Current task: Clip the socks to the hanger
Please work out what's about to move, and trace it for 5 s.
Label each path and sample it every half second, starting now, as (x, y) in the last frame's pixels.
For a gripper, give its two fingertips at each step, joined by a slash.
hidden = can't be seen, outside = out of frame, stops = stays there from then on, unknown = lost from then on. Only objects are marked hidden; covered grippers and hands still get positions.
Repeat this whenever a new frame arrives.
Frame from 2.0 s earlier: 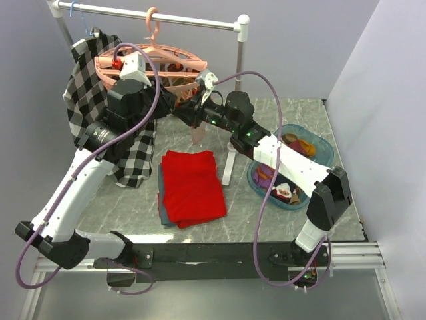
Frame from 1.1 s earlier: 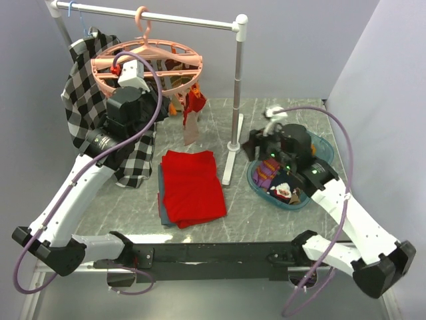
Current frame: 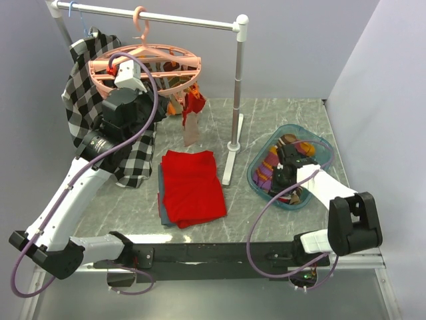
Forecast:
navy Santa sock: (284, 189) (278, 181) (273, 174) (271, 175) (268, 170) (268, 163) (269, 165) (259, 147) (219, 145) (197, 144) (184, 142)
navy Santa sock: (284, 187) (280, 179) (277, 173) (273, 175) (265, 171) (259, 166) stops
robot's right gripper: (272, 196)/(272, 196) (265, 162)/(265, 162) (266, 158)/(272, 159) (259, 175)/(268, 176) (261, 172)/(261, 172) (263, 158)/(264, 158) (262, 170)/(263, 170) (263, 140)/(263, 140) (208, 137)/(208, 137) (182, 129)/(182, 129) (179, 126)/(179, 126)

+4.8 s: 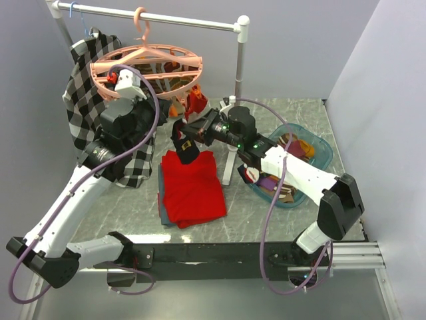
pink round clip hanger: (146, 69) (146, 70) (146, 71) (148, 71) (148, 71) (152, 71) (154, 71) stops
navy Santa sock: (184, 143) (184, 140) (184, 139) (184, 140) (184, 138) (184, 137) (184, 136) (184, 134) (184, 135) (182, 134) (190, 132)
robot's left gripper: (167, 101)/(169, 101) (167, 102)/(170, 102) (165, 101)/(168, 101) (168, 103)/(171, 104) (168, 104)/(171, 104) (170, 104)/(174, 105) (168, 106)/(176, 108) (156, 107)/(178, 109) (149, 111)/(171, 111) (140, 111)/(159, 108) (148, 109)/(158, 106)
robot's right gripper: (180, 129)/(180, 129) (178, 122)/(178, 122) (179, 122)/(179, 122) (180, 122)/(180, 122) (180, 119)/(180, 119) (180, 117)/(180, 117) (179, 116)/(179, 116) (179, 112)/(180, 117) (181, 113)/(185, 119) (185, 110)/(194, 115) (189, 113)/(201, 106)

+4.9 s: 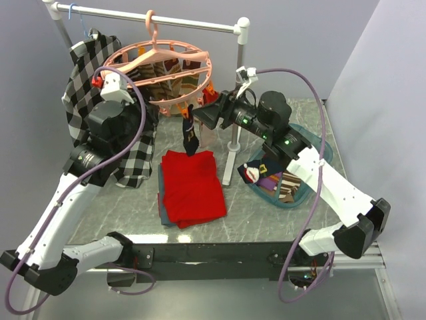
navy Santa sock: (190, 132) (189, 128) (190, 128) (188, 124) (187, 125) (189, 129) (182, 128) (186, 128) (184, 128) (184, 126) (184, 124)
robot's left gripper: (146, 109)/(157, 106) (148, 109)/(160, 106) (148, 108)/(160, 105) (148, 105)/(159, 102) (148, 104)/(159, 101) (147, 104)/(159, 101) (145, 108)/(164, 103) (153, 108)/(169, 104) (156, 106)/(163, 105) stops
robot's right gripper: (192, 111)/(204, 106) (174, 123)/(183, 111) (165, 129)/(175, 117) (163, 123)/(176, 112) (158, 120)/(169, 109) (160, 117)/(162, 115) (160, 118)/(162, 116) (160, 120)/(161, 117) (160, 119)/(162, 116) (164, 135)/(172, 123) (227, 155)/(238, 149)

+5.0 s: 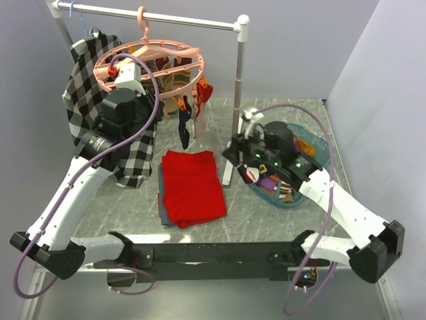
navy Santa sock: (261, 169) (260, 169) (260, 169) (260, 169) (259, 168) (240, 160) (196, 149) (170, 142) (172, 139) (173, 137) (173, 134)
robot's right gripper: (222, 153)/(233, 146) (240, 176)/(250, 175) (242, 177)/(250, 176) (247, 175)/(251, 174) (250, 175)/(250, 175) (226, 152)/(226, 152) (180, 134)/(180, 134) (165, 124)/(165, 124) (168, 121)/(168, 121) (170, 118)/(170, 118) (170, 117)/(170, 117)

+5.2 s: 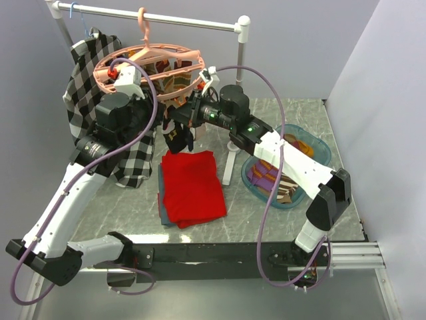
navy Santa sock: (188, 126) (190, 125) (191, 125) (192, 125) (193, 125) (195, 123) stops
navy Santa sock: (173, 133) (178, 131) (180, 128) (183, 124) (185, 121) (183, 126) (181, 127) (184, 126) (183, 128) stops
robot's left gripper: (159, 106)/(165, 105) (155, 107)/(169, 106) (134, 108)/(159, 103) (129, 116)/(148, 110) (140, 109)/(148, 107) (146, 106)/(147, 105) (148, 105)/(149, 105) (152, 105)/(152, 105) (150, 107)/(153, 106) (143, 107)/(160, 101) (150, 109)/(162, 106)
robot's right gripper: (169, 115)/(169, 115) (168, 112)/(168, 112) (175, 107)/(175, 107) (178, 107)/(178, 107) (183, 107)/(183, 107) (186, 112)/(194, 108) (159, 129)/(167, 116) (154, 129)/(163, 118) (157, 119)/(157, 119) stops

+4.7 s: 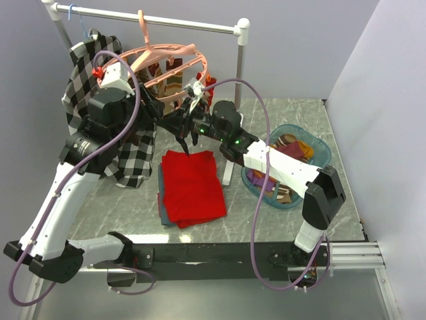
purple and maroon sock with orange toe: (280, 163) (280, 163) (280, 163) (280, 163) (280, 163) (280, 163) (277, 164) (267, 158) (221, 157) (161, 155) (181, 145)
robot's left gripper: (148, 108)/(163, 104) (151, 109)/(161, 107) (154, 106)/(157, 105) stops
robot's right gripper: (157, 122)/(158, 120) (158, 121)/(159, 120) (161, 134)/(167, 126) (232, 154)/(242, 149) (261, 175)/(267, 174) (251, 177)/(257, 175) (254, 177)/(254, 177) (253, 155)/(253, 155) (209, 144)/(209, 144) (170, 133)/(170, 133) (173, 125)/(173, 125)

